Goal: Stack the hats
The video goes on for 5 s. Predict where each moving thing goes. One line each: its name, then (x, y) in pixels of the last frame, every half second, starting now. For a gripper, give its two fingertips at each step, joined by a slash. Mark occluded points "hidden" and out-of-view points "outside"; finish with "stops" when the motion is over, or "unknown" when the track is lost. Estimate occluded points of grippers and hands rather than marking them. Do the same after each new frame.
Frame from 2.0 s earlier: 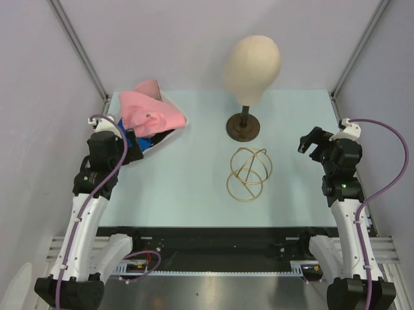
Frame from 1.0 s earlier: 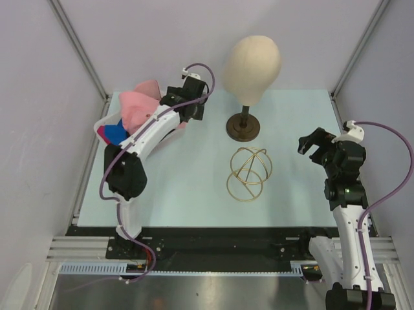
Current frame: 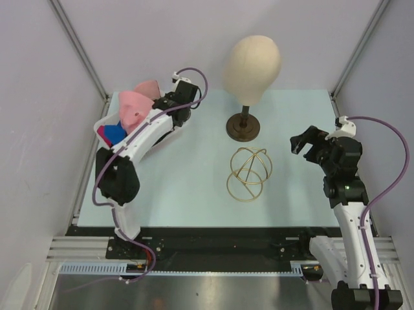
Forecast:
pink bucket hat: (146, 114) (142, 118) (144, 121) (145, 130) (139, 142) (136, 139) (142, 135) (161, 113) (184, 78) (206, 47) (228, 29)
robot's left gripper: (169, 115)/(169, 115) (145, 104)/(145, 104) (141, 113)/(141, 113) (137, 107)/(137, 107) (135, 106)/(135, 106) (134, 106)/(134, 106) (117, 106)/(141, 101) (112, 115)/(139, 108) (113, 125)/(139, 117) (115, 134)/(140, 126) (117, 137)/(142, 129)
robot's right gripper: (292, 138)/(313, 145) (260, 122)/(281, 120) (174, 155)/(190, 134) (153, 136)/(165, 108) (149, 148)/(154, 127) (149, 149)/(149, 146) (151, 132)/(151, 132) (169, 87)/(169, 87) (196, 43)/(196, 43) (214, 17)/(214, 17) outside

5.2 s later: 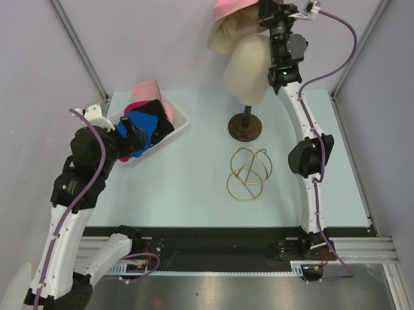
pink bucket hat: (238, 21) (275, 23) (256, 32) (245, 44) (248, 59) (252, 66) (255, 69) (255, 70) stops
robot's left gripper: (117, 138)/(142, 131) (117, 139)/(142, 132) (120, 143)/(145, 135) (123, 144)/(147, 137) (127, 141)/(151, 135) (128, 140)/(152, 134) (128, 140)/(152, 134) (129, 140)/(153, 134) (129, 137)/(153, 132) stops
robot's right gripper: outside outside (259, 6)/(259, 6) (261, 36)/(261, 36) (275, 61)/(275, 61) (278, 79)/(278, 79) (271, 91)/(271, 91) (273, 96)/(285, 102) (291, 65)/(302, 68) (286, 63)/(291, 66) (287, 62)/(287, 62)

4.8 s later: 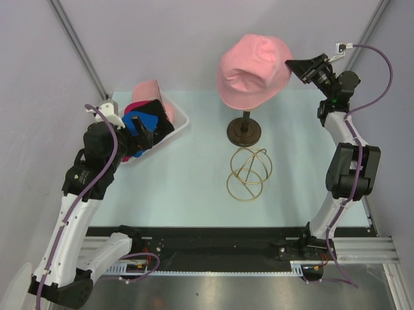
blue baseball cap: (133, 133) (133, 133) (133, 133) (133, 133) (133, 133) (133, 133) (135, 132) (135, 130) (146, 127) (168, 120) (157, 106)
robot's left gripper: (126, 138)/(150, 132) (125, 138)/(150, 132) (126, 140)/(151, 134) (164, 111)/(186, 110) (148, 110)/(173, 109) (102, 152)/(125, 142) (111, 151)/(120, 147) (115, 129)/(115, 129) (138, 105)/(138, 105) (145, 82)/(145, 82) (147, 77)/(147, 77)
robot's right gripper: (286, 61)/(287, 62) (283, 69)/(283, 69) (278, 78)/(278, 78) (277, 75)/(279, 80) (299, 70)/(309, 83) (313, 97)/(328, 107) (306, 114)/(321, 123) (305, 105)/(322, 113) (263, 99)/(279, 97) (205, 143)/(217, 126) (189, 159)/(202, 137)

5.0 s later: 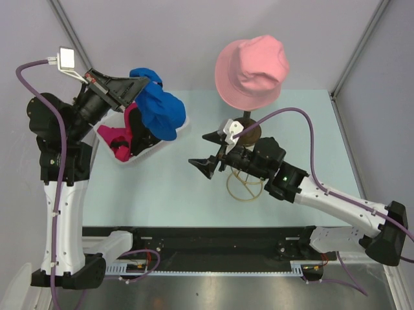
blue baseball cap: (157, 106) (166, 113) (197, 125) (229, 138) (244, 143) (252, 145) (252, 132) (253, 137) (254, 152) (252, 162) (258, 167)
robot's left gripper: (147, 77)/(147, 77) (148, 79)/(148, 79) (158, 83)/(158, 83) (180, 92)/(196, 86) (182, 100)/(202, 98) (200, 111)/(220, 112) (202, 114)/(222, 115) (202, 115)/(222, 117) (203, 120)/(223, 122) (220, 130)/(240, 135) (244, 139)/(264, 147)
robot's right gripper: (189, 159)/(202, 137) (178, 146)/(185, 133) (198, 146)/(198, 146) (237, 146)/(237, 146) (255, 155)/(255, 155) (255, 149)/(255, 149) (256, 137)/(256, 137) (259, 143)/(259, 143) (262, 160)/(262, 160) (259, 173)/(259, 173) (264, 180)/(264, 180)

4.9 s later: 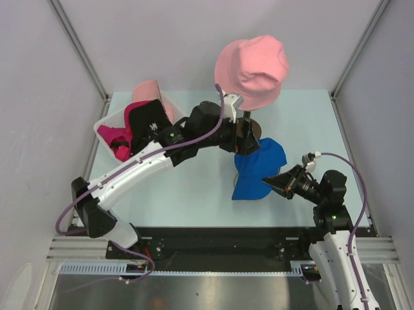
blue baseball cap: (257, 167) (261, 169) (262, 170) (261, 169) (257, 167) (239, 166) (231, 166) (223, 168) (219, 171) stops
gold wire hat stand: (255, 173) (259, 172) (261, 171) (260, 170) (257, 167) (241, 168) (232, 169) (225, 170) (221, 172) stops
robot's left gripper: (239, 139)/(259, 146) (253, 138)/(274, 150) (255, 146)/(275, 160) (259, 151)/(270, 158) (266, 153)/(266, 153) (248, 151)/(248, 151) (234, 148)/(234, 148) (224, 154)/(224, 154) (219, 156)/(219, 156) (217, 156)/(217, 156) (215, 154)/(218, 157)
robot's right gripper: (262, 179)/(262, 179) (269, 181)/(269, 182) (278, 167)/(282, 177) (283, 162)/(290, 171) (277, 164)/(283, 173) (249, 166)/(256, 172) (253, 162)/(262, 166) (253, 157)/(261, 161) (239, 145)/(246, 147) (231, 148)/(236, 149) (231, 152)/(231, 152)

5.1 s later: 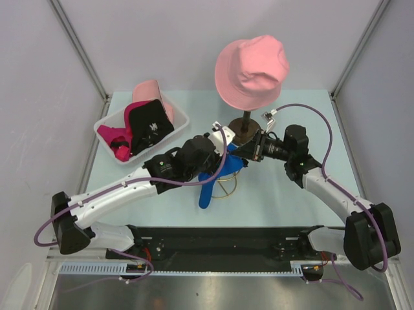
robot's left gripper: (211, 151)/(220, 159) (192, 140)/(215, 154) (192, 142)/(215, 155) (203, 145)/(225, 156) (204, 145)/(226, 155) (203, 144)/(225, 154) (204, 139)/(226, 150) (199, 129)/(223, 138) (125, 128)/(149, 124) (113, 148)/(135, 144) (126, 141)/(126, 141)
robot's right gripper: (231, 153)/(231, 153) (232, 154)/(232, 154) (239, 165)/(239, 165) (245, 169)/(245, 169) (243, 173)/(243, 173) (240, 177)/(250, 179) (249, 173)/(261, 175) (247, 172)/(259, 174) (254, 161)/(266, 162) (253, 158)/(264, 160) (252, 157)/(264, 159)

